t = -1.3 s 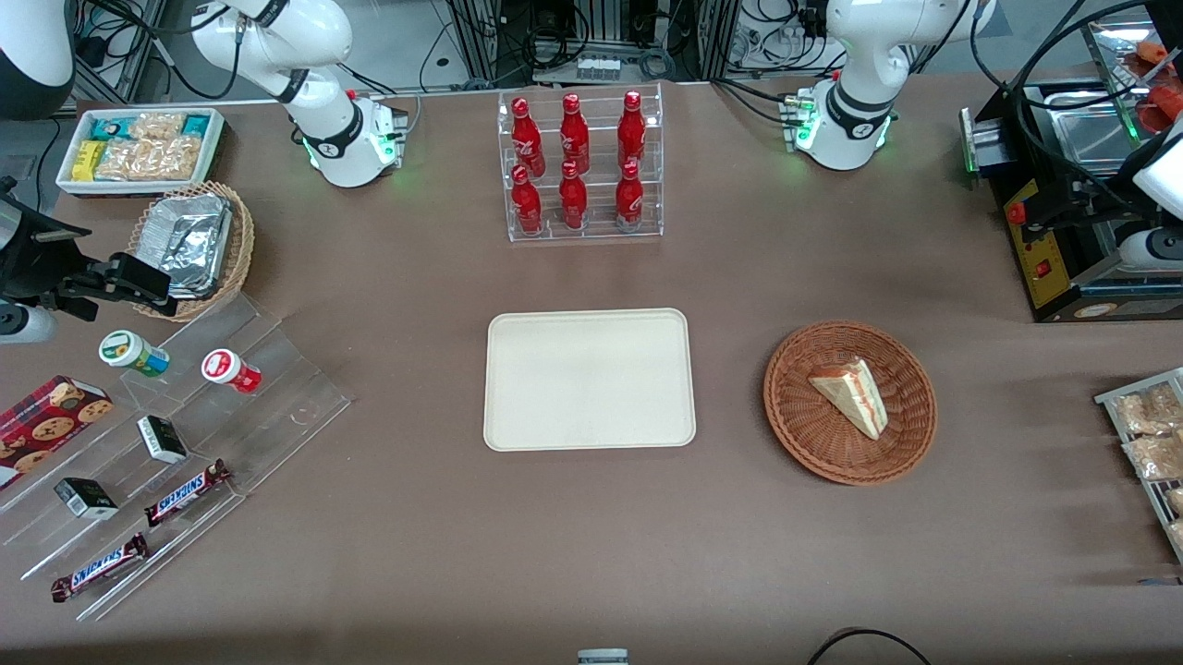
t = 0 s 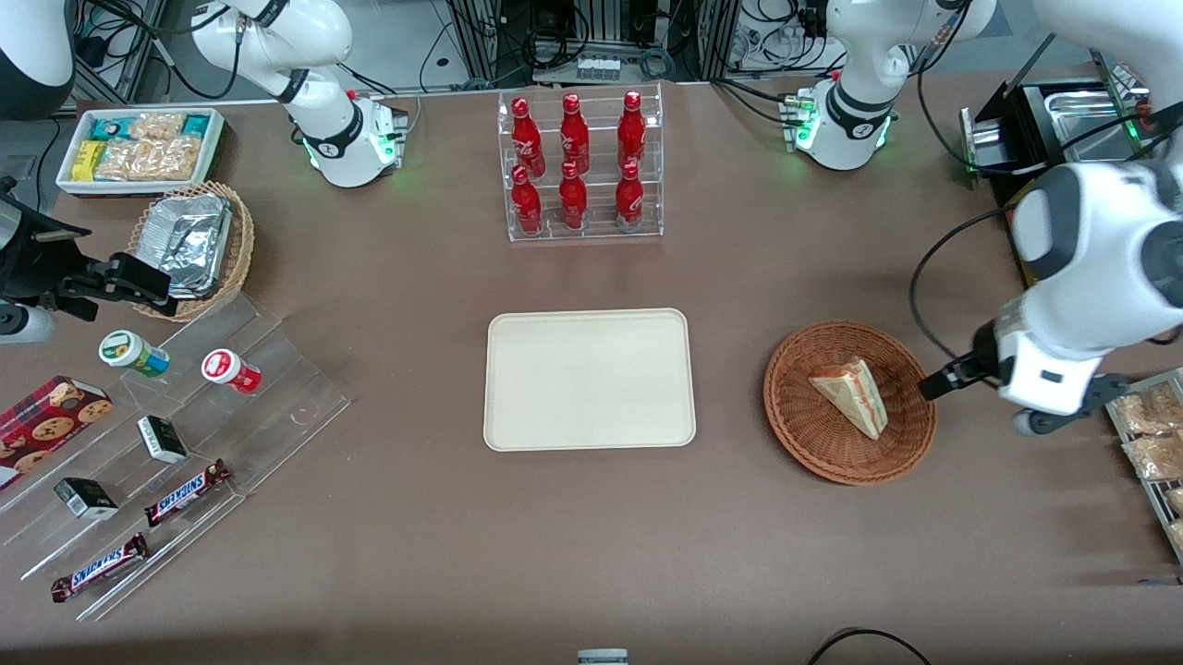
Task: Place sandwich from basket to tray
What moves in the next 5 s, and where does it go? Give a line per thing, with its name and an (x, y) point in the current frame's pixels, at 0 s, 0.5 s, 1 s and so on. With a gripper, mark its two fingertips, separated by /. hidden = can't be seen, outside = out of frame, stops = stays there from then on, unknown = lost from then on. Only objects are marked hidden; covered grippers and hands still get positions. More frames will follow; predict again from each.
triangular sandwich: (852, 395) (852, 395) (854, 397) (854, 400) (854, 402) (848, 382) (772, 364) (654, 370) (600, 371) (579, 375) (579, 372)
gripper: (927, 390)/(978, 363) (859, 401)/(902, 370) (845, 394)/(883, 366) (834, 390)/(871, 363) (844, 384)/(856, 375) (860, 356)/(867, 351) (757, 325)/(766, 322) (641, 333)/(649, 332) (585, 343)/(592, 343) (575, 345)/(585, 346) (575, 350)/(625, 346)

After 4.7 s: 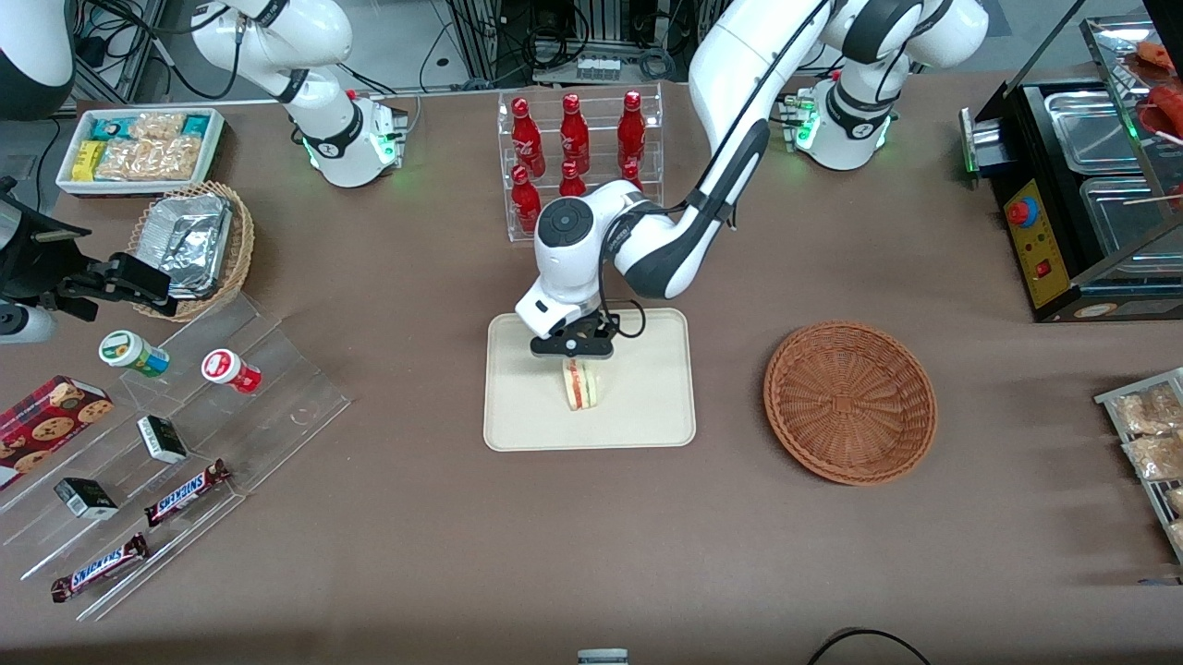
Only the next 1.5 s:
gripper: (568, 348)/(593, 348) (613, 337)/(671, 326) (805, 311)/(873, 295) (950, 286)/(1024, 281)

